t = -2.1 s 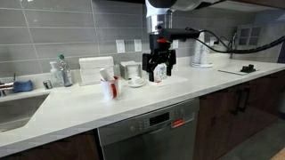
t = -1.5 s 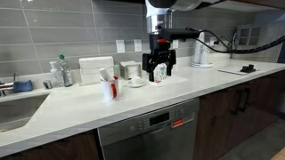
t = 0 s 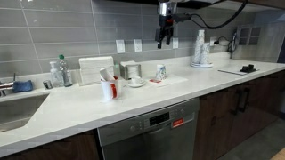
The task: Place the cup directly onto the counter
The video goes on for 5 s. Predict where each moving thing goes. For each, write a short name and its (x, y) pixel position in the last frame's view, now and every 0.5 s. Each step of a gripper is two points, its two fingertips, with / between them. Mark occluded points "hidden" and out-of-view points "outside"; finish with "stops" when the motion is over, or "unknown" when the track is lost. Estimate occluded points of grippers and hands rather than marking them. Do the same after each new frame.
gripper: (168, 45)/(160, 49) (166, 46)/(159, 49) (166, 46)/(159, 48) (167, 48)/(161, 50) (167, 53)/(161, 55) (165, 59)/(160, 61) (162, 62)/(158, 64) (162, 63)/(159, 65) (163, 64)/(159, 66) stops

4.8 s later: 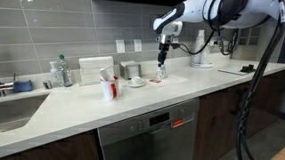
patterned paper cup: (161, 72) (161, 72) (165, 69) (172, 68) (180, 68) (188, 69) (189, 70) (189, 71) stops
gripper: (162, 65)/(160, 67) (162, 65)/(160, 67) (166, 61)/(163, 62) (175, 61)/(171, 61) (185, 61)/(178, 62) (193, 61)/(186, 61) (194, 62)/(186, 62) (195, 63)/(187, 64) (194, 64)/(185, 65) (195, 63)/(183, 64) (196, 57)/(184, 58)

